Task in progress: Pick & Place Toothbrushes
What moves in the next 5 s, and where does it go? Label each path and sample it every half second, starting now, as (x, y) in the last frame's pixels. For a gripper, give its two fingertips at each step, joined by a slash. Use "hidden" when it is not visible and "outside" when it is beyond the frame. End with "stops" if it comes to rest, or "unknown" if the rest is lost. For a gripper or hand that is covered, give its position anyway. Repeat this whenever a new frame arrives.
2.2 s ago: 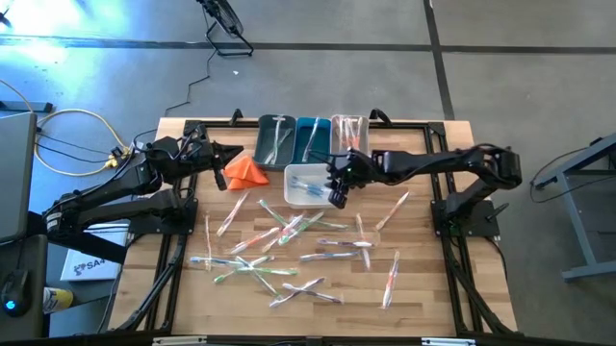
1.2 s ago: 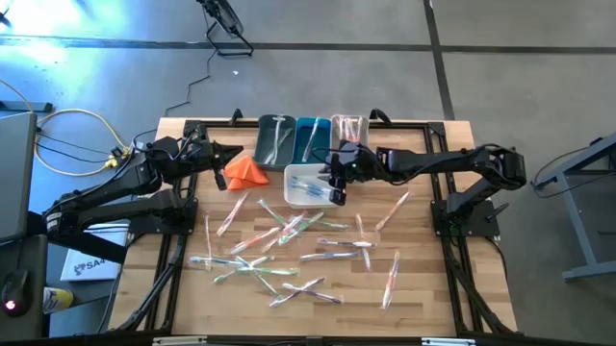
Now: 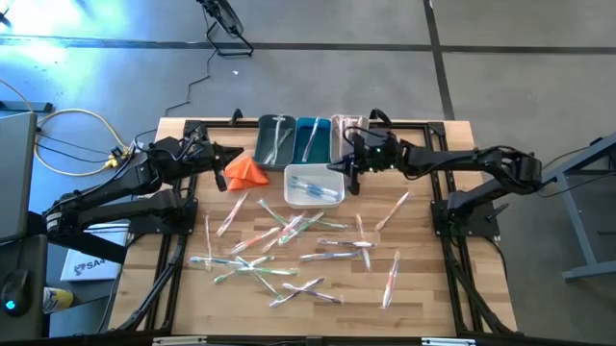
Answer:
robot's left gripper: (244, 149)/(244, 149) (244, 151)/(244, 151) (244, 154)/(244, 154) (244, 158)/(244, 158) (244, 157)/(245, 158) (256, 167)/(256, 167) (269, 177)/(269, 177) (269, 176)/(269, 176) (269, 172)/(270, 174) (274, 185)/(275, 194) (269, 196)/(270, 204)
robot's right gripper: (328, 168)/(328, 168) (338, 157)/(338, 157) (340, 154)/(340, 154) (349, 152)/(349, 152) (354, 147)/(354, 146) (355, 140)/(355, 140) stops

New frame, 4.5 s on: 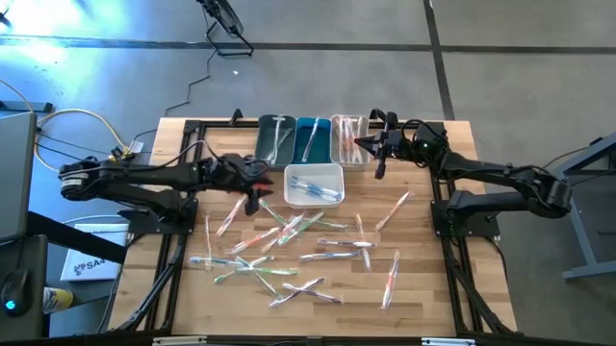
robot's left gripper: (274, 184)/(275, 192) (270, 195)/(271, 203) (267, 196)/(267, 204) (267, 196)/(267, 204) (269, 200)/(269, 208) (269, 208)/(269, 216) (272, 211)/(272, 219) (270, 220)/(269, 224) (268, 224)/(268, 225) (268, 226)/(268, 226) (273, 222)/(273, 222)

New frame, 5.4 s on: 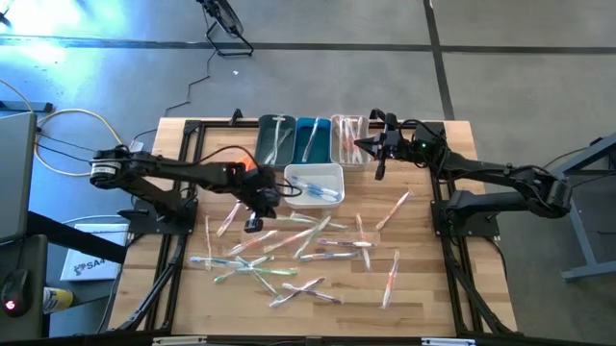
green wrapped toothbrush: (289, 219) (296, 203) (298, 180) (292, 160) (274, 124) (270, 117) (270, 129) (271, 132) (273, 134) stops
robot's left gripper: (276, 218)/(276, 218) (285, 211)/(285, 211) (289, 187)/(289, 187) (282, 166)/(282, 166) (255, 123)/(255, 123) (259, 129)/(259, 129) (260, 140)/(260, 140) (263, 144)/(263, 144) (267, 148)/(267, 148) stops

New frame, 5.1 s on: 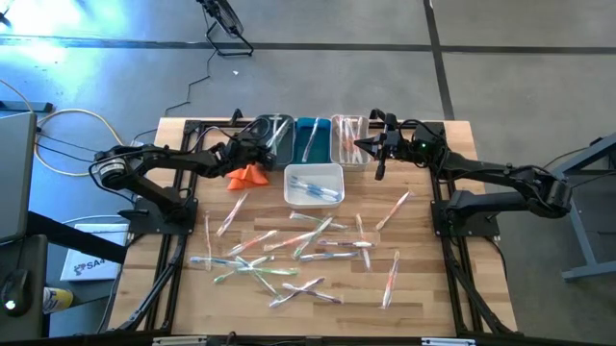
robot's left gripper: (268, 145)/(272, 147) (269, 145)/(273, 147) (276, 146)/(279, 148) (269, 145)/(273, 147) (271, 142)/(274, 144) (271, 142)/(275, 144) (271, 142)/(275, 144) (266, 146)/(270, 149) (266, 176)/(268, 181) (268, 184)/(270, 188) (273, 182)/(275, 186)

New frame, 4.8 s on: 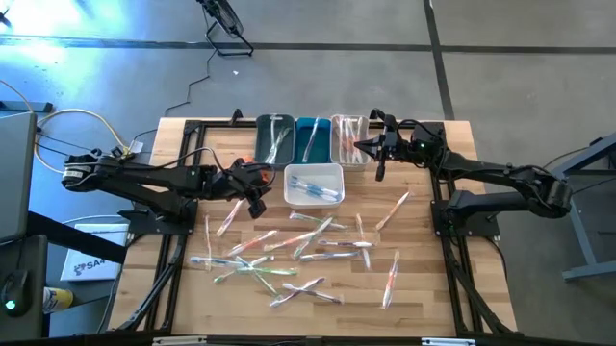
pink wrapped toothbrush: (232, 214) (232, 214) (232, 214) (232, 214) (232, 214) (232, 214) (233, 215) (233, 216) (234, 216) (234, 216) (241, 205)
robot's left gripper: (270, 183)/(272, 187) (274, 181)/(277, 185) (266, 194)/(269, 198) (240, 199)/(244, 201) (239, 199)/(243, 201) (237, 206)/(241, 208) (237, 208)/(240, 210) (238, 210)/(239, 211) (237, 211)/(238, 212) (240, 211)/(241, 212) (241, 204)/(242, 205)

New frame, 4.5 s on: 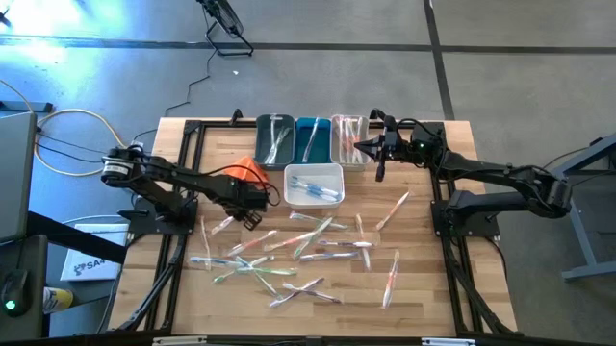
pink wrapped toothbrush: (234, 216) (241, 205) (262, 179) (300, 139) (322, 130) (340, 135) (343, 137) (347, 140) stops
robot's left gripper: (240, 211)/(241, 212) (241, 204)/(242, 205) (269, 169)/(270, 171) (307, 133)/(307, 134) (329, 125)/(330, 127) (345, 131)/(345, 132) (344, 137)/(344, 138) (350, 140)/(350, 141) stops
robot's right gripper: (354, 145)/(354, 145) (354, 145)/(354, 145) (354, 145)/(354, 145) (354, 145)/(354, 145) (354, 145)/(354, 145) (356, 137)/(356, 137) (345, 144)/(348, 135) stops

